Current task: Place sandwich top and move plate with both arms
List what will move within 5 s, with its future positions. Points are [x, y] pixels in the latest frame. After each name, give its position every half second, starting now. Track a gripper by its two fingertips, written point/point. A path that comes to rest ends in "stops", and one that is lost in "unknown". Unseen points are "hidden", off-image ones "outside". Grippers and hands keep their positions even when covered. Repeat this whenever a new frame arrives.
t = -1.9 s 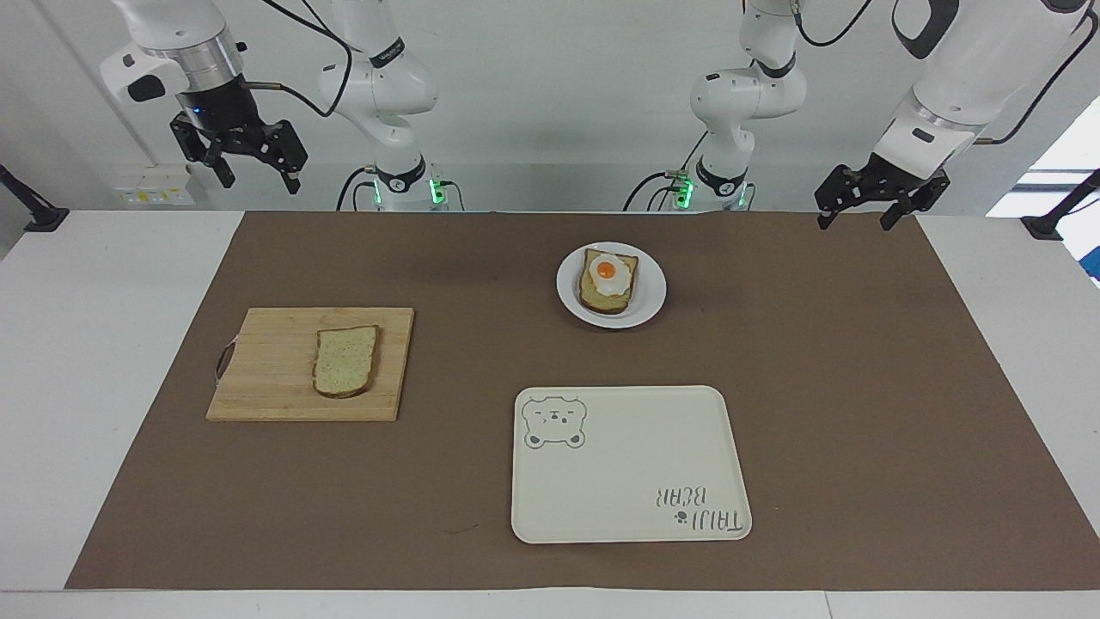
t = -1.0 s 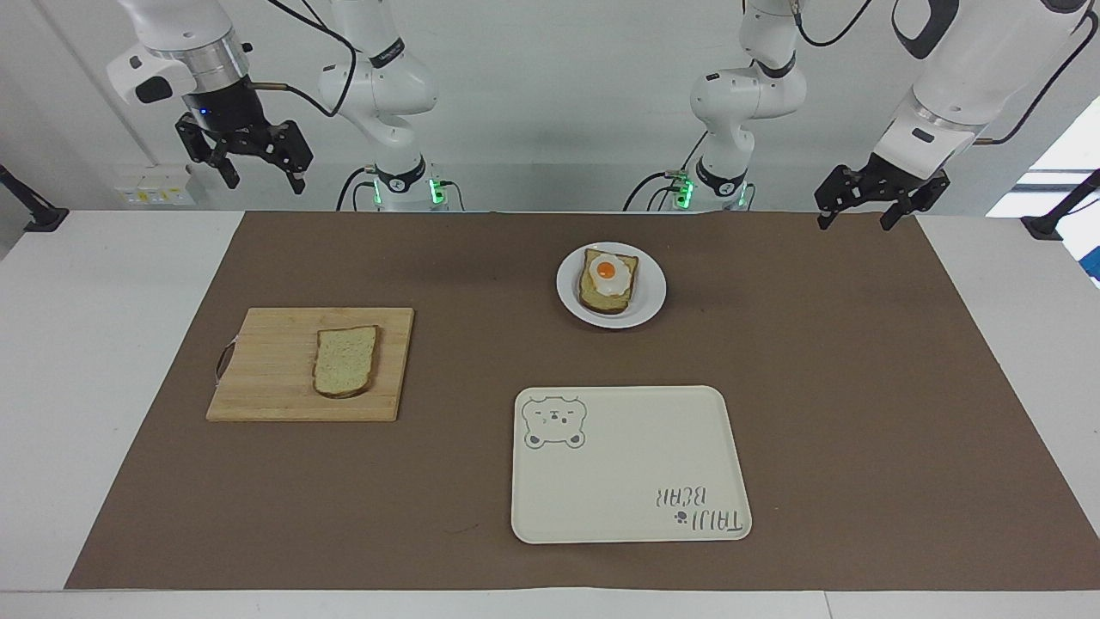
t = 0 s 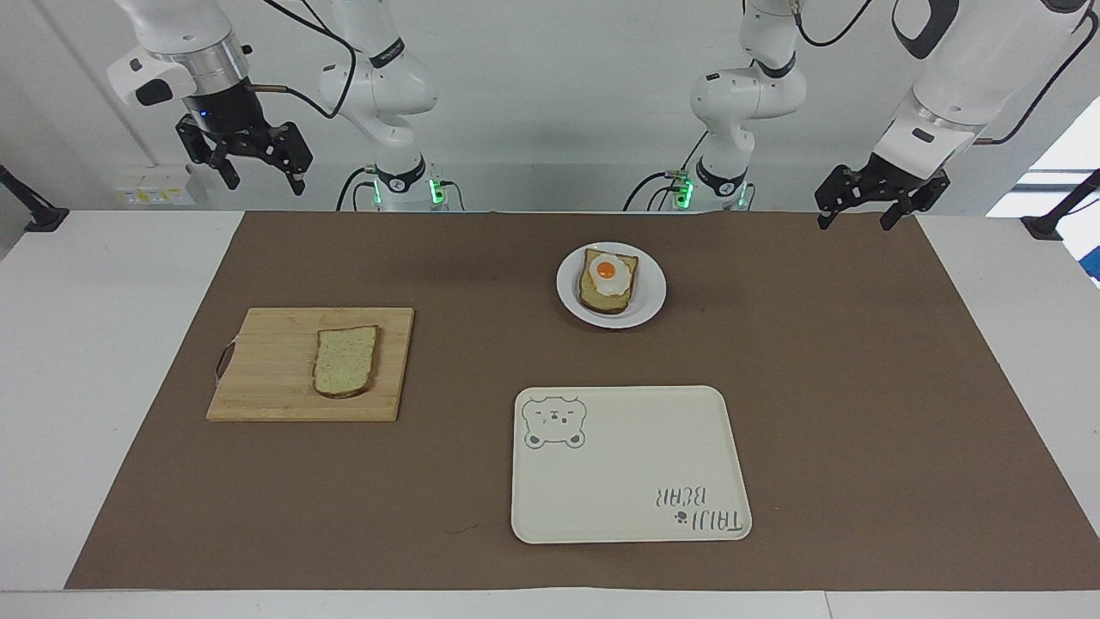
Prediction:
robot's right gripper: [236, 185]/[298, 190] [236, 185]/[298, 190] [235, 188]/[296, 194] [236, 189]/[298, 195] [244, 225]/[306, 228] [264, 303]/[320, 297] [281, 340]/[333, 331] [297, 357]/[345, 347] [297, 365]/[343, 353] [317, 364]/[344, 357] [325, 362]/[332, 359]

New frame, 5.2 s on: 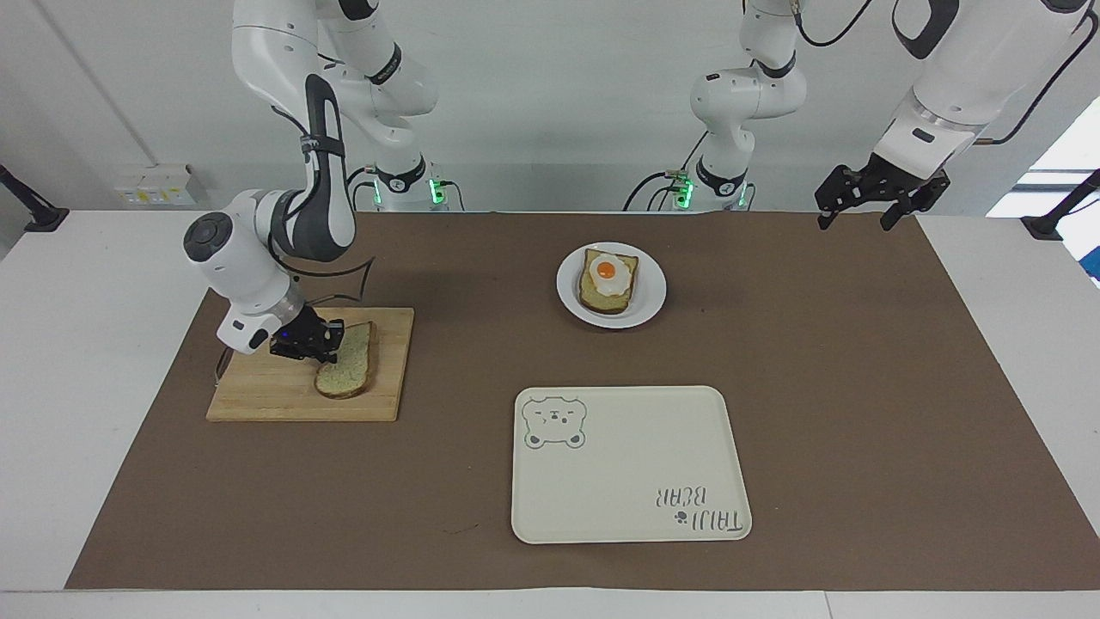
plain bread slice: [346, 359] [351, 359] [359, 359] [358, 354] [365, 341] [415, 328] [498, 317] [565, 289] [608, 268] stops
robot's right gripper: [326, 361]/[332, 360] [328, 358]/[333, 357] [328, 355]/[330, 354] [326, 349]/[329, 348] [327, 332]/[330, 331] [379, 320]/[381, 319] [469, 306]/[471, 306] [542, 275]/[544, 274] [581, 252]/[583, 252] [591, 256]/[594, 256] [587, 265]/[589, 264]

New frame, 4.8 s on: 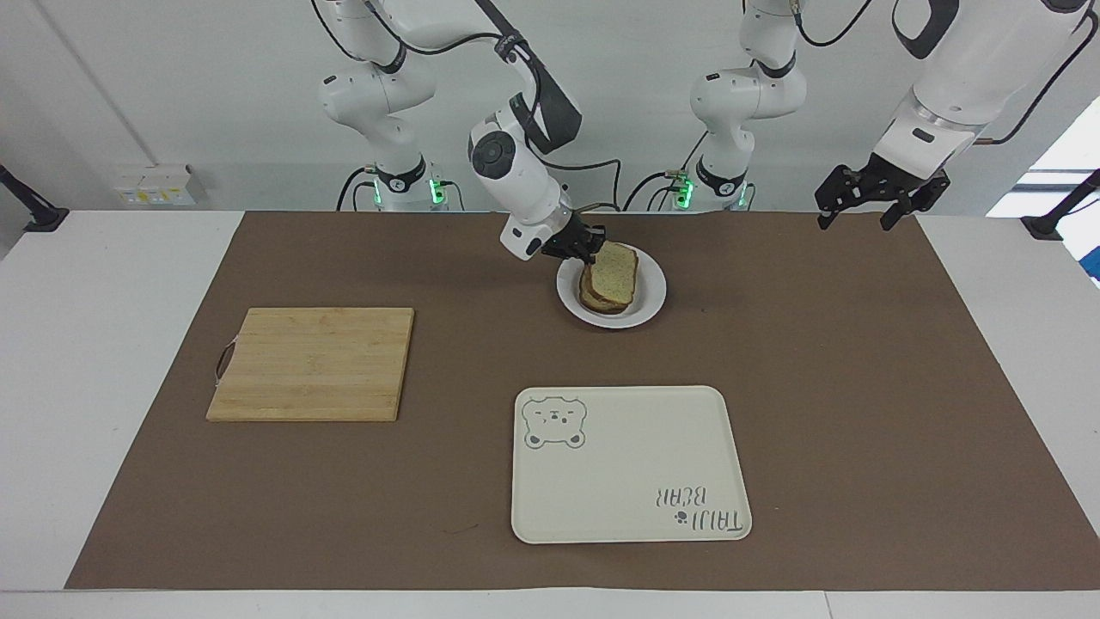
robot's left gripper: [826, 224]/[884, 224] [826, 224]/[884, 224] [823, 224]/[881, 224] [822, 222]/[880, 223] [801, 218]/[856, 223] [758, 219]/[805, 234] [725, 226]/[766, 246] [713, 236]/[750, 259] [698, 250]/[730, 273] [680, 255]/[705, 277] [661, 270]/[682, 287]
robot's right gripper: [589, 261]/[591, 261] [587, 269]/[589, 268] [581, 275]/[596, 270] [551, 292]/[593, 278] [494, 315]/[540, 305] [470, 303]/[520, 298] [425, 260]/[480, 257] [371, 241]/[427, 244] [302, 217]/[359, 224] [233, 188]/[291, 195] [234, 182]/[294, 188]

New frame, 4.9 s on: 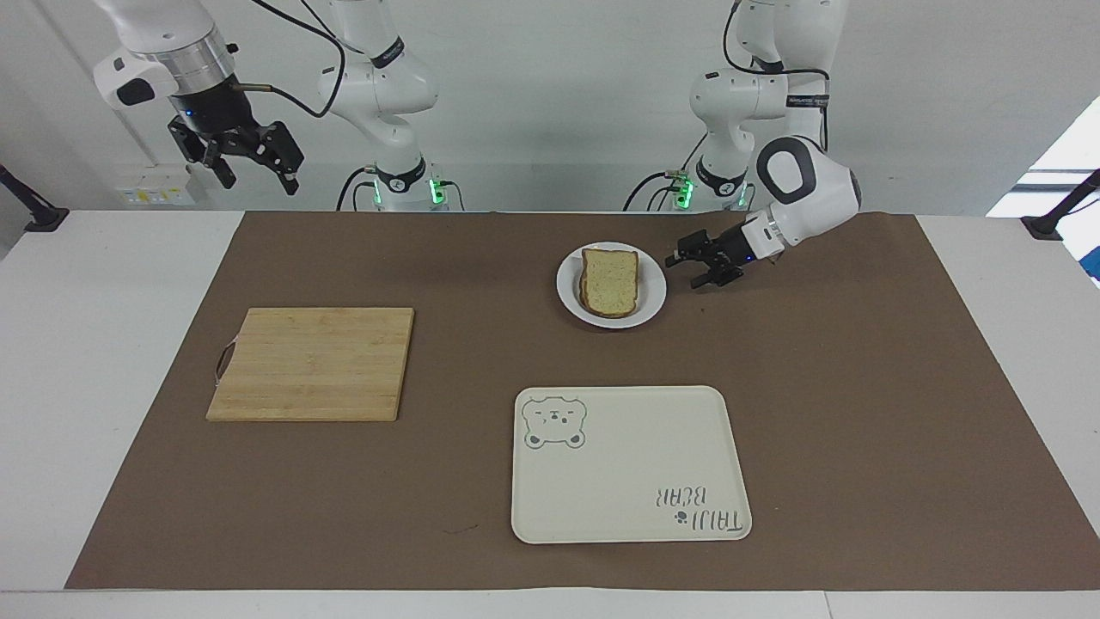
plain bread slice: [610, 282] [610, 282] [610, 282] [609, 282] [610, 282] [621, 285] [628, 290] [640, 309] [651, 332] [660, 355] [665, 370]
round white plate: [612, 285] [612, 285] [612, 285] [611, 284] [612, 284] [623, 287] [629, 292] [640, 313] [651, 335] [661, 358] [668, 372]
bread slice with fried egg: [608, 282] [608, 282] [608, 282] [607, 282] [608, 282] [619, 285] [625, 290] [637, 309] [647, 332] [657, 355] [663, 370]
robot's left gripper: [668, 266]/[692, 286] [650, 274]/[665, 286] [646, 281]/[655, 290] [648, 284]/[650, 285] [649, 283]/[650, 284] [661, 285]/[661, 286] [668, 288]/[669, 290] [681, 306]/[682, 307] [692, 327]/[692, 328] [707, 347]/[708, 348] [715, 359]/[716, 360]

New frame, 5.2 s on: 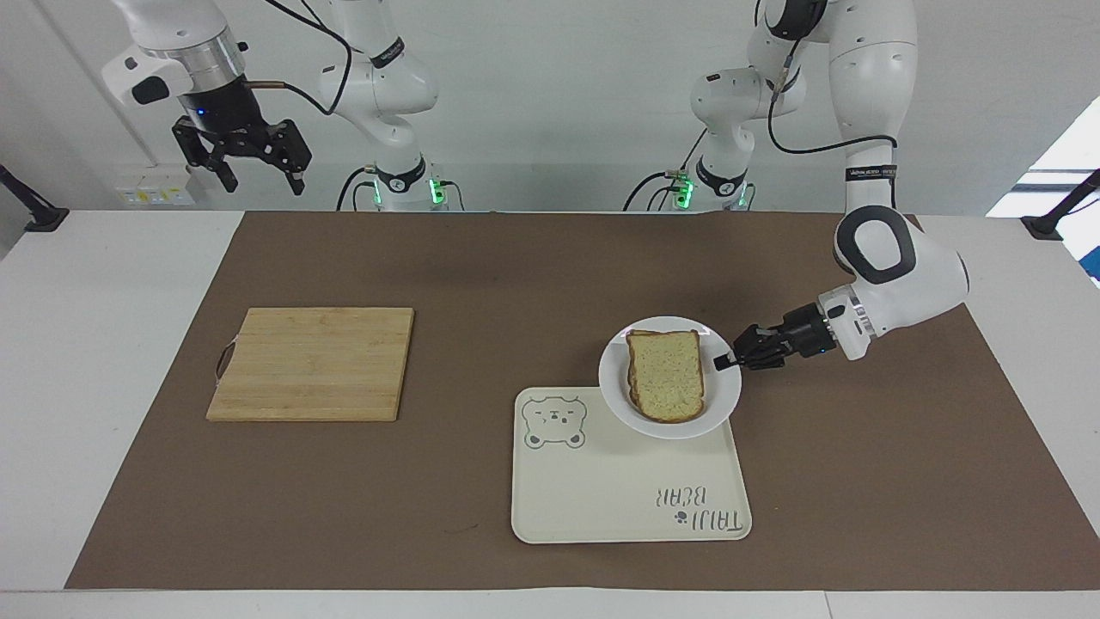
plain bread slice: [667, 375] [670, 389] [662, 391] [646, 403] [639, 420] [634, 428] stops
round white plate: [670, 377] [674, 390] [663, 392] [646, 406] [639, 422] [634, 430] stops
bread slice with fried egg: [665, 375] [669, 389] [660, 391] [643, 403] [636, 418] [631, 426] stops
robot's left gripper: [719, 367]/[720, 368] [722, 378]/[723, 379] [713, 387]/[714, 388] [697, 405]/[698, 406] [689, 419]/[690, 420] [683, 427]/[684, 428] [685, 424]/[694, 435] [712, 412]/[725, 430] [739, 383]/[768, 399] [790, 364]/[835, 374] [830, 309]/[887, 313]

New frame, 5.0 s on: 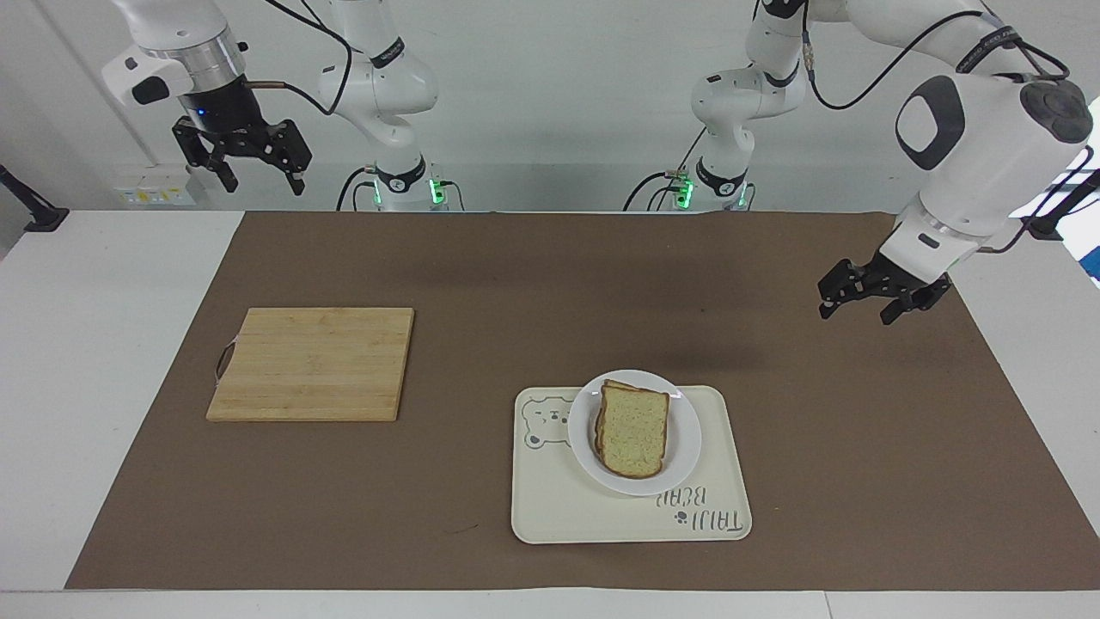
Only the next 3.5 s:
robot's left gripper: [828, 313]/[884, 318] [850, 251]/[909, 248] [849, 231]/[909, 228] [847, 231]/[907, 228] [845, 231]/[905, 228] [857, 226]/[918, 226] stops

